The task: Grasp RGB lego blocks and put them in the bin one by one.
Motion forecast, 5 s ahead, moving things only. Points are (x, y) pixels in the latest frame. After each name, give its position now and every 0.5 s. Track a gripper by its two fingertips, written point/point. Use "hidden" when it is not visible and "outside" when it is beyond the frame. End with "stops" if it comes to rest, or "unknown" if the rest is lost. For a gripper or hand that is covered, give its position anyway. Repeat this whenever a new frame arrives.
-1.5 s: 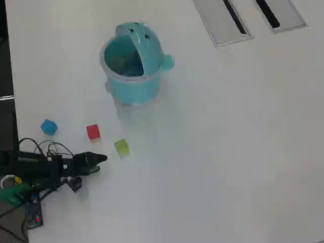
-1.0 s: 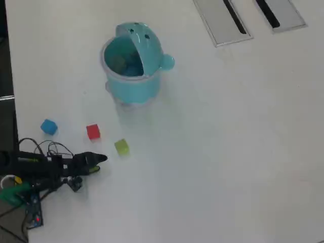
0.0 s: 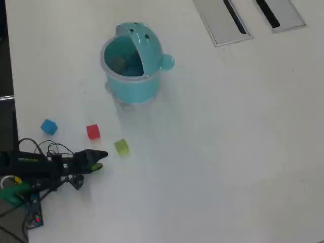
gripper: (108, 154)/(103, 162) (108, 144)/(107, 155) (100, 130)/(104, 143) (89, 120)/(97, 130) (87, 121)/(95, 131) (85, 130)/(93, 139) (85, 123)/(94, 132) (87, 121)/(95, 129) (84, 123)/(92, 132) (84, 122)/(92, 130) (87, 118)/(94, 126)

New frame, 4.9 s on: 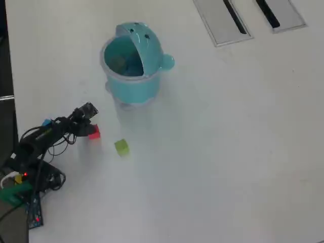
red block: (93, 132) (95, 133) (96, 134) (98, 135) (98, 132) (99, 129) (98, 119) (96, 96) (94, 74) (98, 57) (105, 48)
gripper: (85, 118)/(92, 126) (87, 122)/(94, 130) (93, 123)/(99, 132) (93, 129)/(98, 138) (92, 127)/(98, 136) (94, 127)/(99, 134) (95, 120)/(100, 126) (97, 102)/(102, 108) (91, 70)/(98, 77) (95, 44)/(103, 51) (101, 38)/(109, 44)

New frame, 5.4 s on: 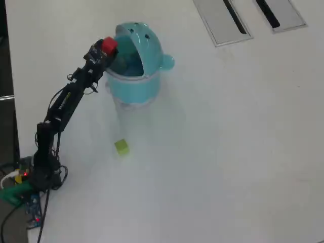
gripper: (105, 39)/(113, 44) (107, 43)/(117, 47) (113, 67)/(123, 74) (112, 103)/(120, 112) (112, 117)/(119, 127) (115, 129)/(120, 139) (116, 134)/(121, 145) (119, 137)/(124, 147) (119, 141)/(124, 151) (124, 141)/(126, 149) (125, 136)/(126, 144)

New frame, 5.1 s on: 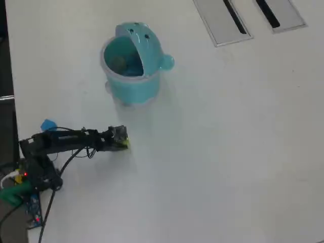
green block: (124, 143) (123, 112) (111, 74) (104, 57) (108, 49) hidden hidden hidden hidden hidden hidden
gripper: (126, 132)/(128, 139) (124, 103)/(127, 111) (109, 63)/(116, 71) (97, 40)/(105, 46) (106, 39)/(113, 44) (114, 41)/(122, 46) (110, 50)/(120, 54) (89, 65)/(99, 69) (69, 89)/(80, 92) (57, 110)/(69, 112) (48, 119)/(61, 120)

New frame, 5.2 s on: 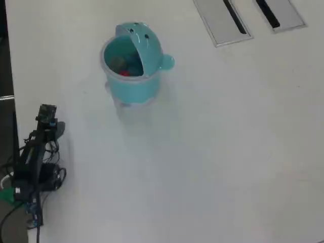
blue block: (49, 127) (49, 127) (49, 127) hidden hidden hidden hidden (51, 115) (57, 75) (76, 44) (90, 35)
gripper: (46, 123)/(59, 124) (43, 126)/(56, 126) (42, 127)/(54, 127) (42, 128)/(54, 128) (40, 122)/(52, 121) (40, 125)/(52, 124) (45, 126)/(53, 125) (48, 113)/(56, 114) (51, 76)/(60, 78) (70, 31)/(79, 35) (85, 25)/(94, 29)

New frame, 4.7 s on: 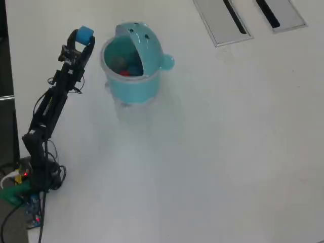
blue block: (85, 35) (94, 35) (105, 45) (114, 54) hidden hidden hidden hidden hidden hidden hidden
gripper: (79, 26)/(88, 30) (92, 27)/(100, 31) (106, 42)/(114, 46) (112, 48)/(119, 51) (113, 52)/(121, 56) (106, 50)/(115, 54) (89, 51)/(101, 57) (80, 61)/(93, 68) (73, 69)/(86, 78) (84, 82)/(96, 92) (89, 95)/(100, 106)

